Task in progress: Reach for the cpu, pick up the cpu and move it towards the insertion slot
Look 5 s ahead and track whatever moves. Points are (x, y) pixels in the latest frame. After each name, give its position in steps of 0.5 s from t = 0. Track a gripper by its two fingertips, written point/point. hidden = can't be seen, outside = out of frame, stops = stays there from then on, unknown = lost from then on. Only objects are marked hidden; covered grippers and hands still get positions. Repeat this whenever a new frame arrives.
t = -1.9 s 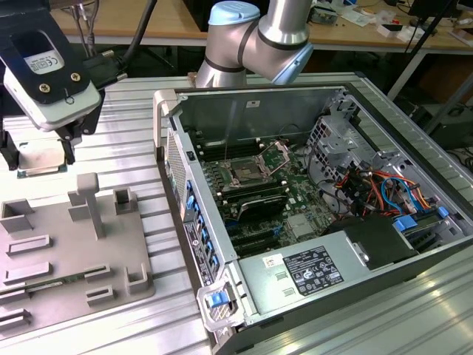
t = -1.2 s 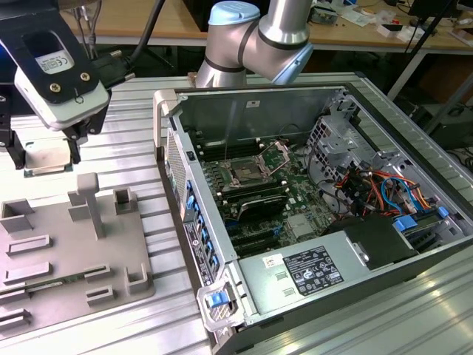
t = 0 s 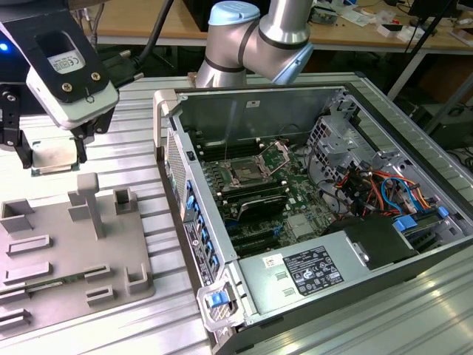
silver square CPU: (55, 156) (56, 156) (58, 155) (61, 155) (64, 155) (66, 155) (68, 154) (70, 154) (71, 154) (74, 154) (75, 153)
gripper: (81, 167)/(37, 174) (83, 167)/(39, 173) (85, 166)/(41, 173) (87, 166)/(43, 172) (90, 166)/(46, 172) (92, 165)/(49, 172) (94, 165)/(50, 171) (95, 165)/(52, 171) (97, 165)/(54, 171) stops

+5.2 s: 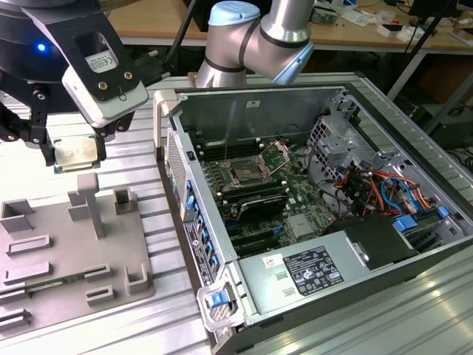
silver square CPU: (76, 153) (81, 153) (85, 152) (90, 151) (95, 151) (103, 150) (111, 149) (122, 148) (134, 147) (146, 146) (157, 144)
gripper: (101, 164)/(58, 170) (102, 164)/(60, 170) (105, 163)/(63, 170) (110, 163)/(68, 169) (116, 162)/(75, 168) (124, 161)/(84, 166) (134, 159)/(95, 165) (143, 158)/(104, 163) (151, 157)/(113, 162) (165, 155)/(129, 160) (175, 153)/(139, 158)

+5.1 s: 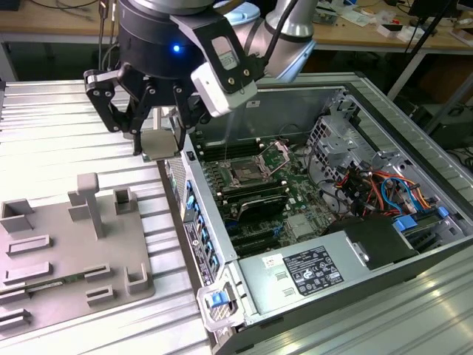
silver square CPU: (160, 144) (167, 143) (174, 143) (183, 142) (191, 141) (198, 138) (205, 135) (212, 132) (212, 125) (213, 119) (216, 114)
gripper: (176, 153)/(140, 158) (183, 152)/(148, 157) (189, 151)/(155, 156) (195, 150)/(161, 155) (204, 149)/(171, 154) (213, 147)/(181, 152) (221, 144)/(190, 149) (222, 139)/(192, 143) (222, 133)/(192, 137) (222, 128)/(193, 131) (224, 122)/(195, 125)

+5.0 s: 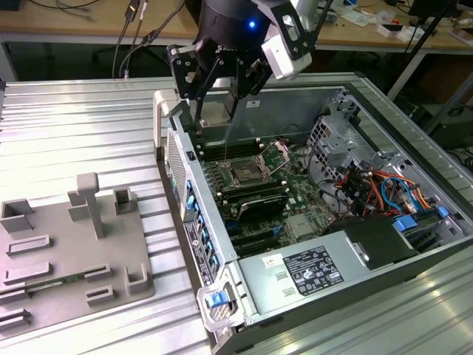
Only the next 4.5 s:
silver square CPU: (216, 114) (223, 110) (230, 106) (238, 102) (246, 99) (253, 97) (261, 94) (268, 93) (273, 92) (276, 92)
gripper: (224, 122)/(195, 125) (230, 117)/(202, 120) (237, 113)/(210, 116) (246, 109)/(220, 111) (253, 106)/(227, 108) (260, 103)/(236, 105) (266, 100)/(243, 102) (273, 98)/(249, 100) (280, 97)/(258, 99) (282, 97)/(260, 99)

